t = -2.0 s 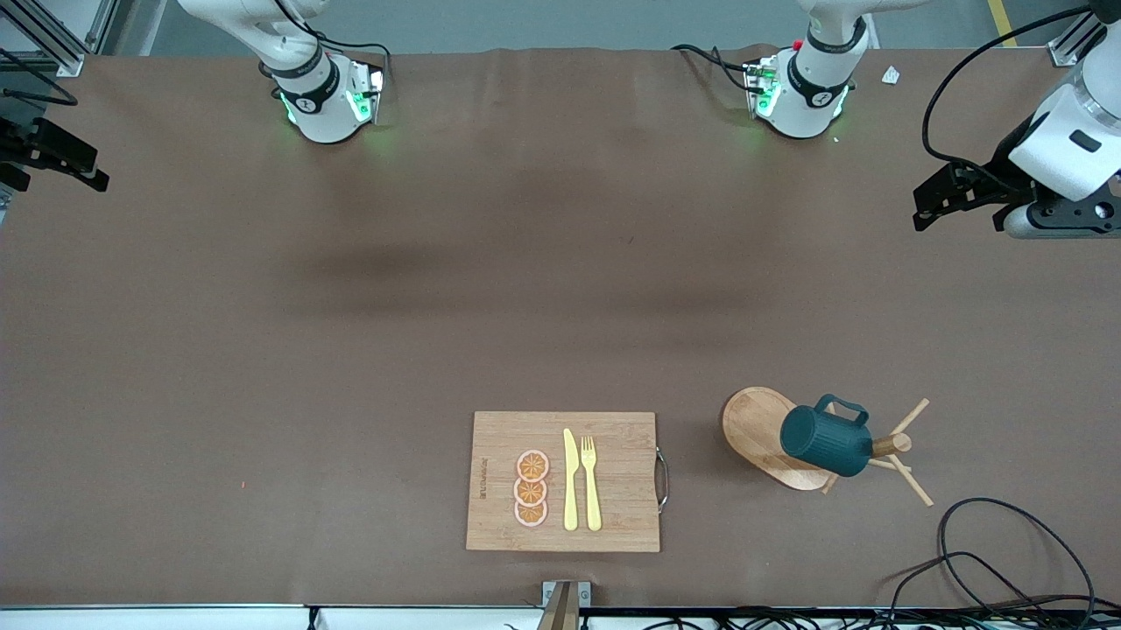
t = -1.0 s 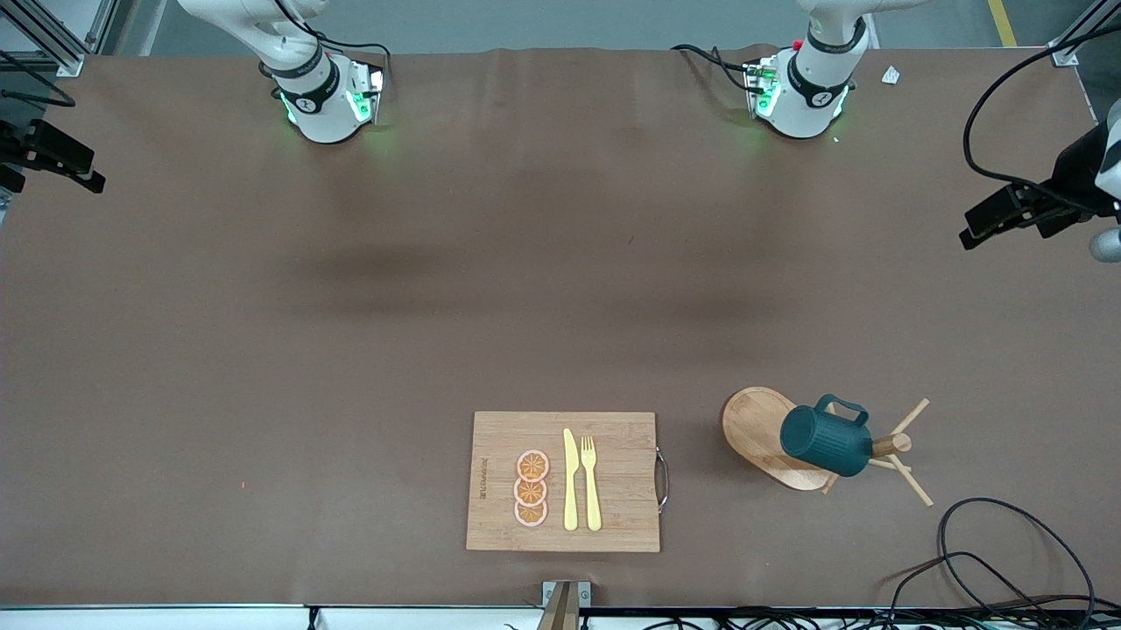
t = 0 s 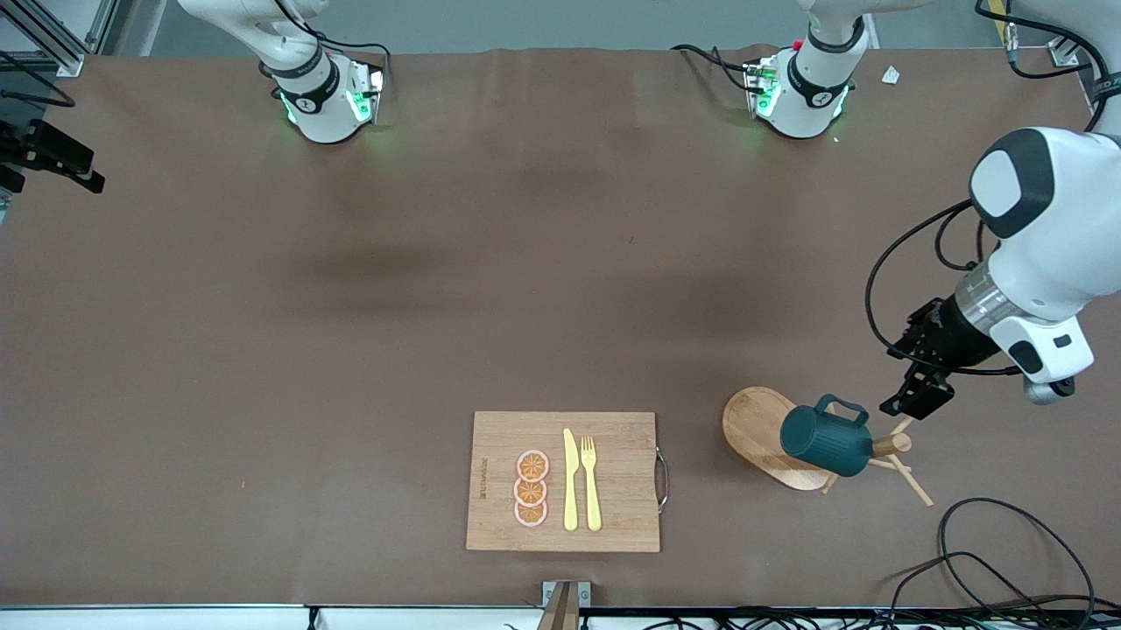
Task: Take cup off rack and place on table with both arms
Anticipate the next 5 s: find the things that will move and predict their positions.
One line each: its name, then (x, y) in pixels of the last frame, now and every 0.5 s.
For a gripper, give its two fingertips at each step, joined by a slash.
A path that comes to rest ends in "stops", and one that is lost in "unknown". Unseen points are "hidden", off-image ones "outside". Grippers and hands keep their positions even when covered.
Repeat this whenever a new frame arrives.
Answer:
dark teal cup: (827, 437) (827, 437) (827, 437) (827, 437) (826, 438) (825, 439) (824, 445) (822, 448) (794, 442) (739, 425) (658, 393)
robot's left gripper: (886, 411)/(891, 359) (853, 422)/(843, 365) (854, 432)/(842, 377) (845, 443)/(835, 392) (842, 453)/(832, 404) (840, 466)/(824, 417) (833, 473)/(816, 425) (830, 474)/(815, 430) (801, 468)/(788, 425) (745, 451)/(739, 409) (644, 408)/(661, 377)

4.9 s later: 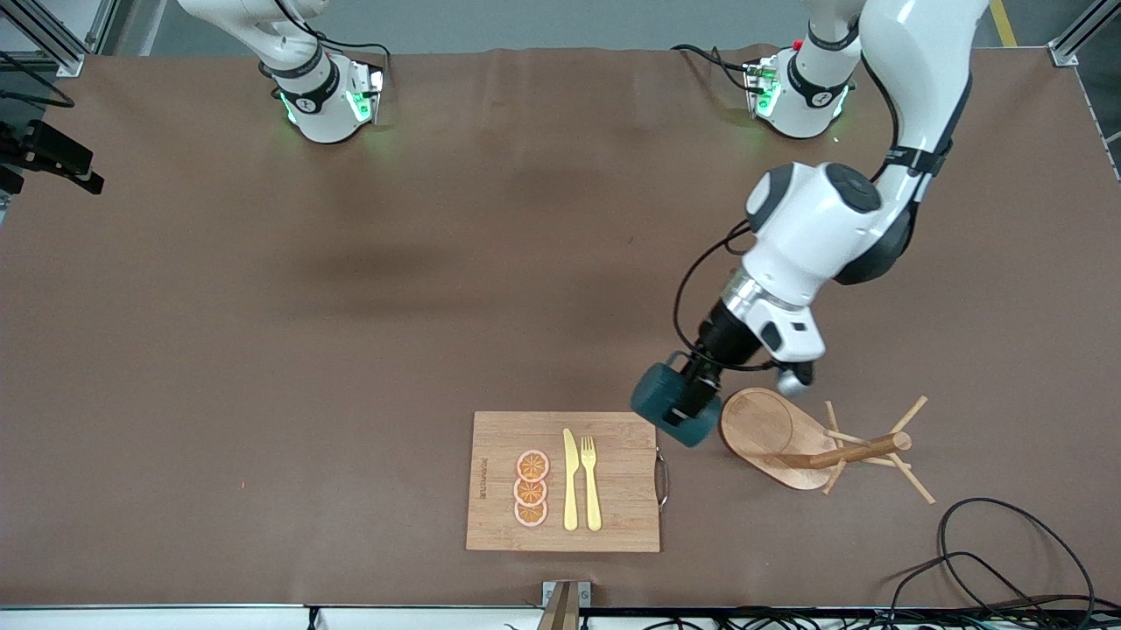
dark teal cup: (676, 401) (599, 366) (542, 347) (512, 321) (498, 307) (496, 300) stops
robot's left gripper: (670, 422)/(679, 386) (581, 372)/(616, 355) (510, 344)/(555, 336) (487, 312)/(531, 308) (479, 313)/(521, 313) (477, 298)/(517, 299) (475, 268)/(519, 267) (472, 205)/(514, 192) (521, 233)/(564, 204) (624, 296)/(671, 259) (727, 346)/(781, 315)
robot's right gripper: (23, 187)/(98, 187) (23, 187)/(98, 187) (16, 186)/(91, 187) (8, 190)/(83, 193) (13, 214)/(84, 220) (54, 278)/(119, 284) (120, 308)/(179, 309) (220, 320)/(277, 321) (316, 331)/(368, 329) (419, 305)/(467, 307) (449, 290)/(496, 290)

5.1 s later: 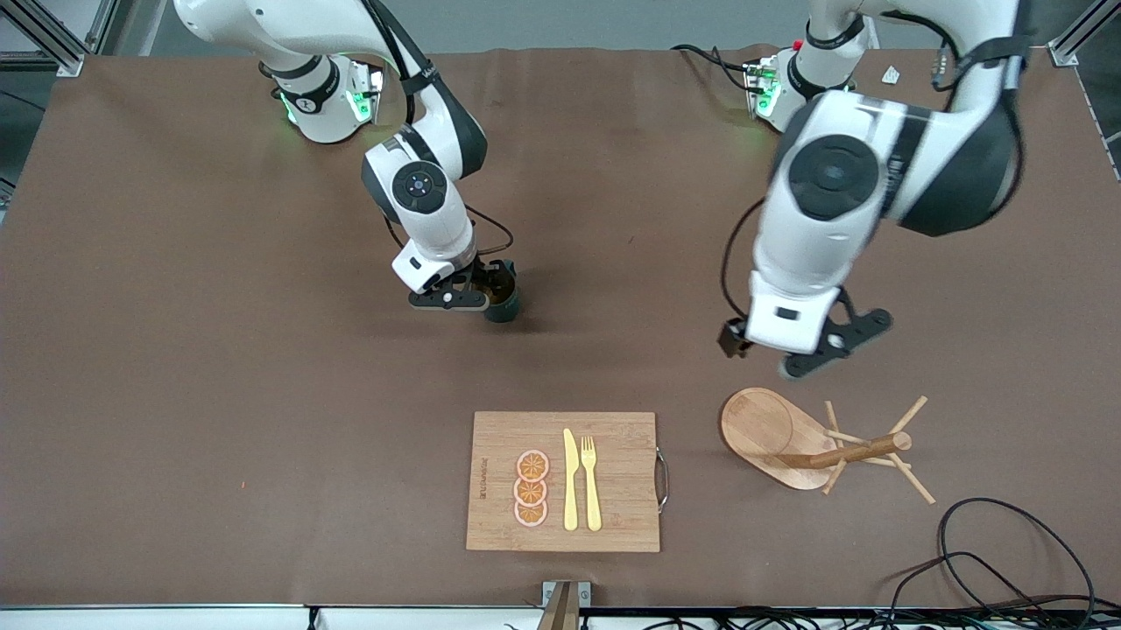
dark teal cup: (497, 292) (494, 292) (458, 298) (373, 320) (288, 341) (256, 343) (252, 339) stops
robot's left gripper: (745, 352)/(801, 323) (816, 347)/(880, 326) (932, 302)/(1002, 285) (981, 236)/(1058, 227) (953, 213)/(1030, 208) (981, 208)/(1060, 204) (975, 207)/(1054, 205) (967, 201)/(1046, 199) (966, 205)/(1045, 204) (956, 219)/(1033, 218) (948, 219)/(1026, 219)
robot's right gripper: (448, 290)/(493, 291) (457, 293)/(476, 291) (441, 300)/(444, 300) (348, 335)/(350, 333) (273, 359)/(274, 357) (244, 360)/(244, 358) (242, 358)/(242, 355) (240, 355)/(240, 351) (231, 364)/(234, 334) (180, 362)/(207, 313) (137, 329)/(188, 298)

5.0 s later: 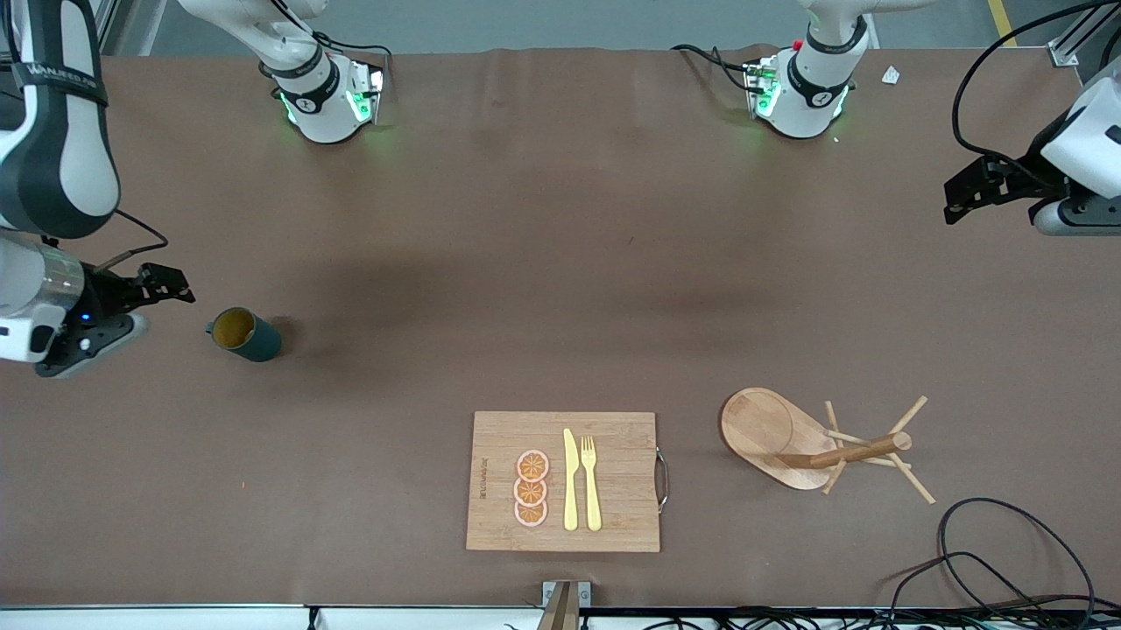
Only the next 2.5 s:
robot's left gripper: (948, 219)/(1025, 219) (930, 219)/(1007, 222) (920, 216)/(994, 221) (921, 211)/(996, 216) stops
robot's right gripper: (136, 327)/(188, 297) (101, 284)/(162, 277) (53, 275)/(121, 276) (46, 271)/(116, 270) (40, 231)/(110, 230) (30, 217)/(101, 217)

